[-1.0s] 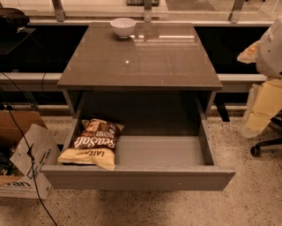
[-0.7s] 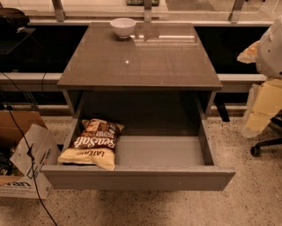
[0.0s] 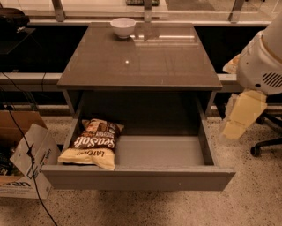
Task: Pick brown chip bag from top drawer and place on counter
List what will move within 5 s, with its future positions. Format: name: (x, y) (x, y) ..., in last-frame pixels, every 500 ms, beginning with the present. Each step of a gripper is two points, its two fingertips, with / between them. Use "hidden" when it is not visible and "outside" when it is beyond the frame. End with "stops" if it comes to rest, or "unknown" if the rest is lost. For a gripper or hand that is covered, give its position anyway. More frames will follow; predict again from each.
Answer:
robot gripper: (225, 141)/(224, 69) (198, 151)/(204, 85) (175, 158)/(184, 99) (172, 157)/(183, 101) (160, 157)/(177, 104) (144, 158)/(166, 114) (133, 158)/(158, 121) (129, 157)/(153, 121) (117, 155)/(142, 123) (102, 154)/(127, 126) (89, 154)/(114, 130)

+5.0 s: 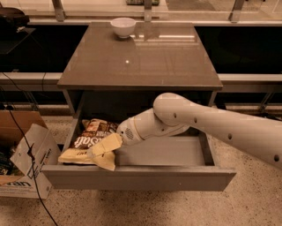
brown chip bag: (93, 144) (89, 143) (86, 142) (87, 142) (93, 137) (107, 129) (125, 120) (145, 100) (158, 72) (147, 58) (133, 52)
robot gripper: (89, 154)/(114, 130) (85, 150)/(105, 134) (85, 147)/(98, 136) (88, 143)/(92, 138) (95, 137)/(99, 132) (110, 129)/(114, 123) (130, 121)/(135, 114) (153, 103)/(158, 95) (166, 74)/(172, 67) (153, 57)/(159, 51) (136, 49)/(141, 43)

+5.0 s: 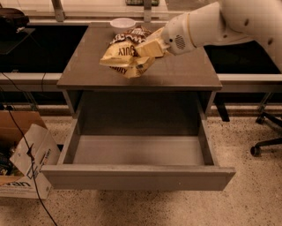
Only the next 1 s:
brown chip bag: (133, 52) (125, 50) (119, 49)
robot gripper: (136, 49)/(141, 43) (126, 45)/(131, 40) (119, 44)/(123, 39)

